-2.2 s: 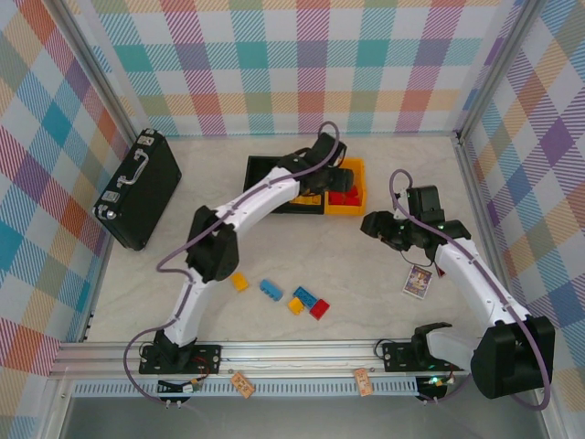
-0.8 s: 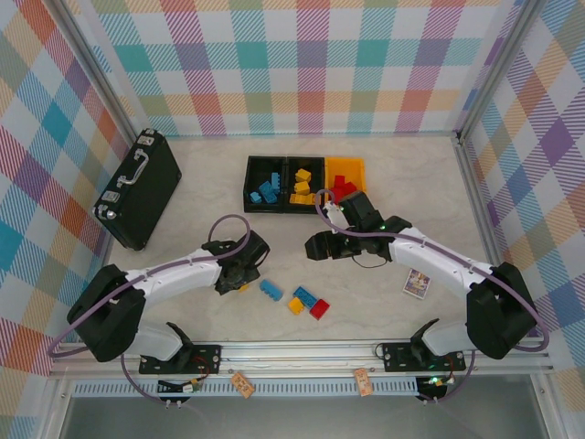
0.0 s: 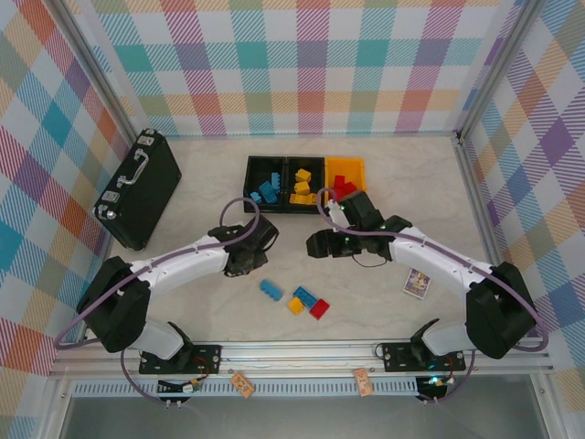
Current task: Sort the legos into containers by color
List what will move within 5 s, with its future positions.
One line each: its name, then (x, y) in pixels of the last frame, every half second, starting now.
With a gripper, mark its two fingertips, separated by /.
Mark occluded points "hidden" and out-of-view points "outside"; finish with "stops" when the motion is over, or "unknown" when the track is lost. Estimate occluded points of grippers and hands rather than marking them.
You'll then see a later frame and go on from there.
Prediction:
narrow blue lego brick: (271, 290) (271, 290) (271, 290) (271, 290) (271, 290) (271, 290) (271, 290) (271, 290) (271, 290) (271, 291) (272, 270)
robot's left gripper: (243, 262)/(252, 258) (272, 225)/(280, 223) (292, 194)/(300, 193) (300, 176)/(307, 176) (301, 174)/(309, 173) (304, 173)/(317, 171) (287, 195)/(302, 193) (261, 255)/(279, 249) (254, 287)/(275, 278) (266, 291)/(272, 288) (267, 261)/(272, 259)
robot's right gripper: (309, 249)/(323, 248) (327, 230)/(342, 232) (333, 224)/(348, 228) (335, 223)/(350, 228) (336, 223)/(351, 227) (337, 222)/(352, 227) (336, 228)/(351, 231) (327, 251)/(342, 251) stops

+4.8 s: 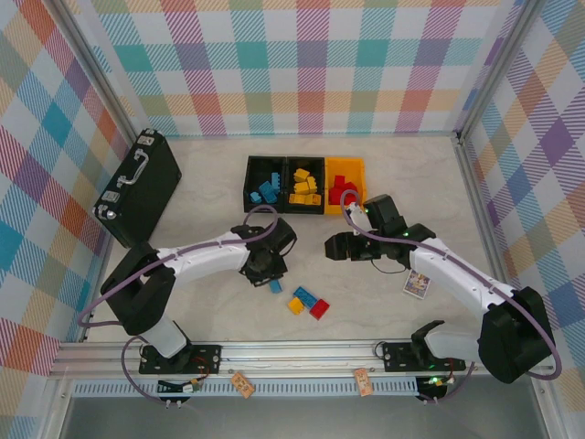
narrow blue lego brick: (273, 283) (269, 245) (265, 208) (261, 171) (262, 176) hidden hidden (262, 177) stops
robot's left gripper: (268, 278)/(273, 276) (255, 222)/(261, 220) (253, 180)/(259, 179) (256, 166)/(261, 166) (252, 167)/(264, 168) (262, 176)/(276, 176) (255, 225)/(270, 224) (249, 266)/(265, 261) (246, 276)/(262, 270) (245, 281)/(261, 274) (257, 268)/(273, 262)
robot's right gripper: (325, 252)/(339, 251) (320, 241)/(334, 242) (317, 231)/(332, 233) (318, 231)/(332, 233) (316, 231)/(331, 233) (319, 232)/(334, 234) (322, 248)/(337, 248) (312, 301)/(329, 290) (313, 318)/(330, 303) (318, 315)/(330, 304) (329, 255)/(344, 251)

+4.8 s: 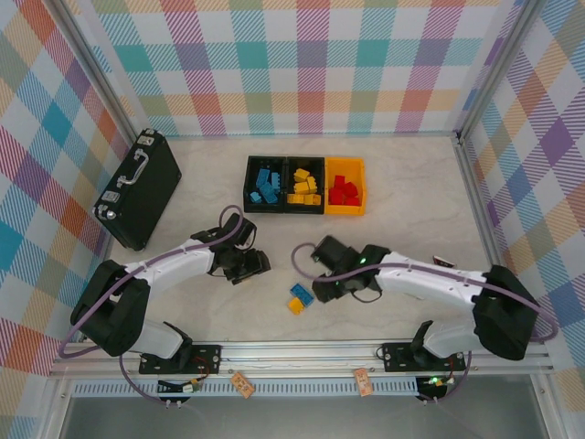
wide blue lego brick: (302, 294) (302, 294) (302, 294) (302, 294) (302, 294) (302, 294) (302, 294) (302, 294) (303, 294) (310, 288) (306, 256)
robot's left gripper: (250, 276)/(265, 270) (265, 256)/(280, 250) (269, 251)/(284, 245) (269, 253)/(284, 247) (269, 253)/(284, 246) (263, 256)/(278, 251) (239, 278)/(255, 271) (232, 288)/(248, 280) (232, 290)/(248, 282) (234, 289)/(250, 281) (237, 282)/(253, 274)
robot's right gripper: (321, 291)/(335, 283) (335, 211)/(351, 211) (336, 176)/(351, 178) (342, 166)/(358, 168) (342, 170)/(360, 172) (336, 187)/(356, 189) (308, 260)/(327, 255) (288, 286)/(306, 275) (291, 291)/(306, 281) (301, 285)/(309, 281) (300, 252)/(308, 248)

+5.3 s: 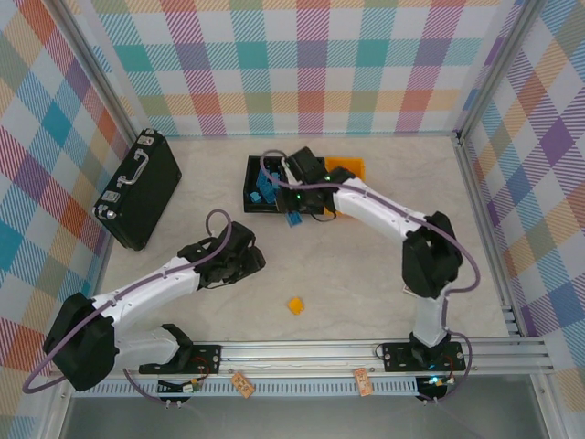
wide blue lego brick: (292, 215) (275, 186) (269, 179) (266, 178) (266, 178) (266, 178) (266, 178) (266, 178) (266, 178) (266, 178) hidden
robot's left gripper: (242, 269)/(258, 262) (242, 268)/(258, 260) (242, 268)/(258, 260) (242, 268)/(258, 261) (253, 269)/(270, 263) (279, 294)/(300, 294) (284, 304)/(302, 310) (286, 306)/(299, 311) (286, 297)/(297, 301) (285, 258)/(296, 260) (289, 204)/(300, 204)
robot's right gripper: (283, 204)/(291, 202) (264, 171)/(271, 172) (258, 158)/(266, 160) (259, 159)/(273, 162) (298, 183)/(313, 184) (343, 242)/(360, 244) (349, 262)/(366, 264) (347, 277)/(363, 281) (344, 275)/(359, 279) (340, 264)/(355, 268) (334, 247)/(348, 251)

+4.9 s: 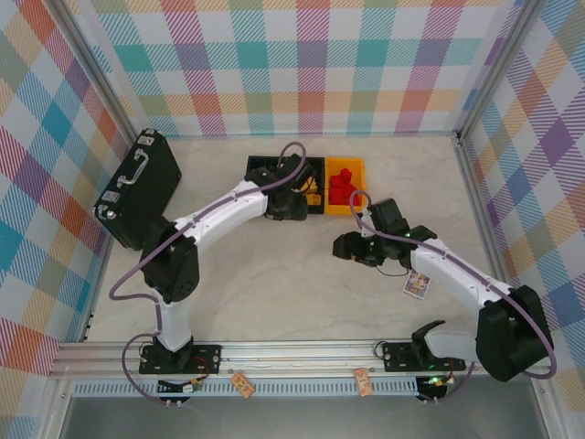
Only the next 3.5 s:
robot's left gripper: (287, 212)/(298, 213) (299, 184)/(309, 184) (300, 178)/(311, 177) (303, 169)/(319, 167) (290, 180)/(307, 178) (227, 210)/(258, 204) (161, 227)/(193, 216) (181, 226)/(211, 221)
robot's right gripper: (334, 252)/(349, 256) (339, 215)/(354, 221) (340, 206)/(354, 212) (341, 206)/(355, 212) (343, 205)/(359, 211) (362, 196)/(392, 204) (398, 208)/(431, 214) (395, 208)/(427, 212)

